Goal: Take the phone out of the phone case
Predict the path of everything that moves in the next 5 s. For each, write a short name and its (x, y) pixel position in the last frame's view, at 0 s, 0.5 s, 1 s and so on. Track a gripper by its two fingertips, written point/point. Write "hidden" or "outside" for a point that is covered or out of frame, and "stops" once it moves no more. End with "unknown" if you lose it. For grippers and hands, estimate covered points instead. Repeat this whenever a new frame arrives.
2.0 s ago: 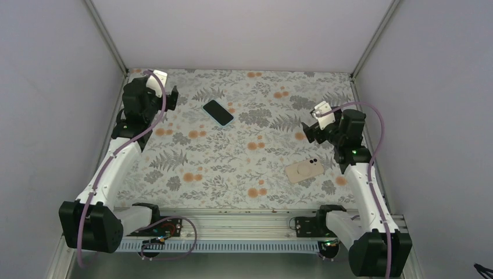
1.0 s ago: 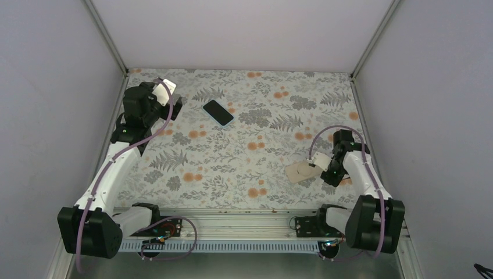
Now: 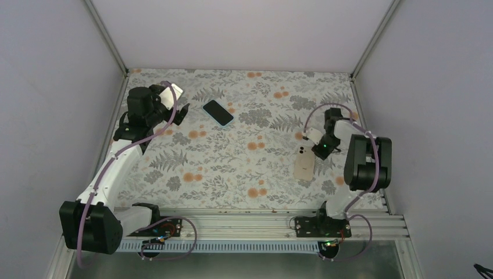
beige phone case: (305, 163) (297, 157) (297, 156) (297, 156) (297, 156) (297, 156) (293, 148) (287, 136) (284, 140) (277, 144) (276, 144)
black phone: (305, 163) (297, 157) (297, 156) (297, 156) (297, 156) (297, 156) (293, 148) (287, 136) (284, 140) (277, 144) (276, 144)
robot's left gripper: (166, 87)/(188, 104) (168, 92)/(189, 109) (172, 92)/(192, 110) (173, 93)/(193, 111) (176, 93)/(195, 111) (180, 96)/(197, 116) (204, 104)/(213, 126) (238, 125)/(241, 137) (259, 133)/(257, 140) (265, 135)/(264, 142) (266, 140)/(266, 143)
robot's right gripper: (317, 155)/(317, 155) (286, 142)/(290, 135) (303, 159)/(309, 138) (301, 164)/(305, 144) (299, 165)/(302, 146) (298, 165)/(301, 146) (295, 157)/(297, 142) (290, 145)/(292, 132) (287, 151)/(288, 138) (281, 153)/(281, 139) (279, 154)/(278, 140)

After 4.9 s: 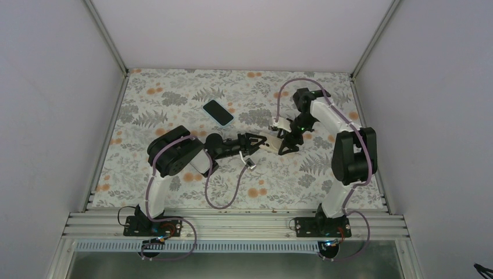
beige phone case: (276, 144) (276, 144) (281, 143) (296, 115) (268, 117) (243, 126) (235, 130) stops
black phone: (276, 144) (276, 144) (281, 143) (296, 115) (268, 117) (243, 127) (235, 131) stops
robot's left gripper: (267, 139)/(266, 142) (267, 144)/(266, 146) (271, 146)/(271, 148) (282, 115)/(282, 118) (259, 107)/(259, 111) (228, 131)/(227, 134) (223, 126)/(222, 129) stops
robot's right gripper: (279, 154)/(278, 140) (281, 154)/(279, 139) (282, 154)/(281, 133) (305, 118)/(314, 91) (307, 117)/(320, 92) (289, 146)/(292, 124) (273, 144)/(274, 121) (261, 141)/(262, 119) (260, 137)/(261, 116) (260, 136)/(261, 115) (261, 129)/(261, 109)

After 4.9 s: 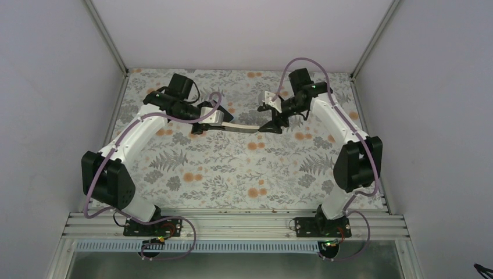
beige phone case: (236, 128) (238, 138) (239, 143) (240, 143) (240, 143) (240, 143) (240, 142) (240, 142) (238, 137) (236, 131) (229, 127)
black phone: (236, 129) (238, 139) (239, 144) (240, 143) (240, 143) (240, 143) (240, 143) (240, 143) (238, 137) (236, 132) (229, 128)
robot's left gripper: (225, 126)/(224, 129) (227, 139)/(226, 142) (228, 137)/(227, 140) (229, 136)/(228, 139) (229, 135)/(228, 138) (229, 135)/(228, 138) (229, 135)/(228, 138) (229, 136)/(228, 139) (230, 133)/(229, 136) (236, 127)/(235, 130) (234, 125)/(233, 127)
robot's right gripper: (261, 129)/(261, 109) (270, 112)/(273, 91) (266, 150)/(266, 131) (262, 149)/(263, 131) (261, 149)/(262, 131) (261, 150)/(262, 132) (262, 150)/(263, 132) (262, 149)/(263, 131) (261, 144)/(264, 126) (257, 137)/(262, 119) (244, 141)/(248, 121)

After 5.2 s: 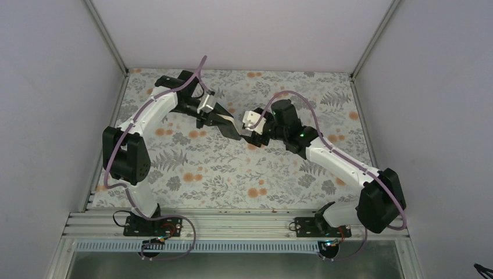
beige phone case: (226, 126) (227, 123) (227, 123) (227, 123) (227, 123) (227, 123) (228, 122) (229, 120) (230, 119) (231, 113) (258, 94)
black phone: (226, 126) (227, 124) (227, 123) (227, 123) (227, 123) (227, 123) (228, 122) (229, 121) (230, 120) (231, 114) (258, 94)
robot's left gripper: (232, 121)/(231, 124) (231, 118)/(230, 121) (231, 114)/(230, 117) (231, 114)/(230, 117) (231, 114)/(230, 117) (231, 115)/(230, 117) (233, 116)/(232, 119) (234, 113)/(232, 116) (234, 111)/(233, 114) (232, 92)/(224, 114) (220, 68)/(226, 98)
robot's right gripper: (242, 134)/(248, 114) (246, 138)/(251, 115) (248, 143)/(253, 121) (246, 138)/(251, 118) (244, 137)/(250, 116) (244, 138)/(249, 117) (244, 136)/(250, 116) (242, 129)/(249, 108) (237, 125)/(242, 106) (237, 118)/(237, 117) (265, 108)/(265, 107)

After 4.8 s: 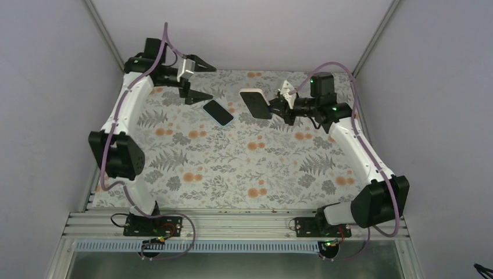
beige phone case: (256, 103) (260, 83) (261, 72) (256, 73) (254, 72) (253, 71) (256, 69) (260, 66) (273, 68) (284, 77) (283, 114)
black phone: (256, 104) (260, 83) (261, 72) (256, 73) (254, 72) (253, 71) (256, 68) (259, 65) (254, 62) (234, 70) (196, 102)
robot's left gripper: (216, 70)/(213, 97) (240, 79)/(249, 106) (253, 83)/(265, 104) (254, 75)/(267, 93) (248, 74)/(261, 91) (245, 71)/(258, 88) (249, 71)/(257, 80) (254, 75)/(256, 77) (255, 77)/(256, 78) (227, 62)/(228, 64) (181, 107)/(181, 109)
robot's right gripper: (264, 107)/(264, 106) (266, 93)/(267, 93) (266, 78)/(267, 78) (260, 81)/(261, 81) (259, 80)/(260, 80) (257, 80)/(257, 80) (259, 78)/(259, 78) (258, 76)/(259, 76) (263, 78)/(264, 78) (301, 76)/(302, 76) (287, 139)/(288, 139)

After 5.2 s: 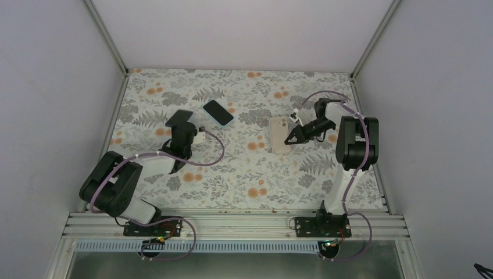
black phone: (179, 119) (190, 138) stops
robot's left gripper: (180, 123)/(180, 124) (194, 141)/(194, 158) (202, 113)/(208, 138) (170, 79)/(189, 95) (160, 77)/(180, 90) (162, 80)/(182, 93) (169, 80)/(187, 93) (188, 86)/(188, 87) (202, 99)/(202, 99) (201, 106)/(201, 106) (200, 98)/(200, 99)
robot's right gripper: (286, 143)/(287, 143) (286, 149)/(296, 148) (274, 129)/(288, 117) (226, 119)/(239, 107) (218, 125)/(231, 113) (219, 123)/(225, 115) (241, 136)/(251, 121) (236, 123)/(236, 123) (232, 123)/(233, 123) stops

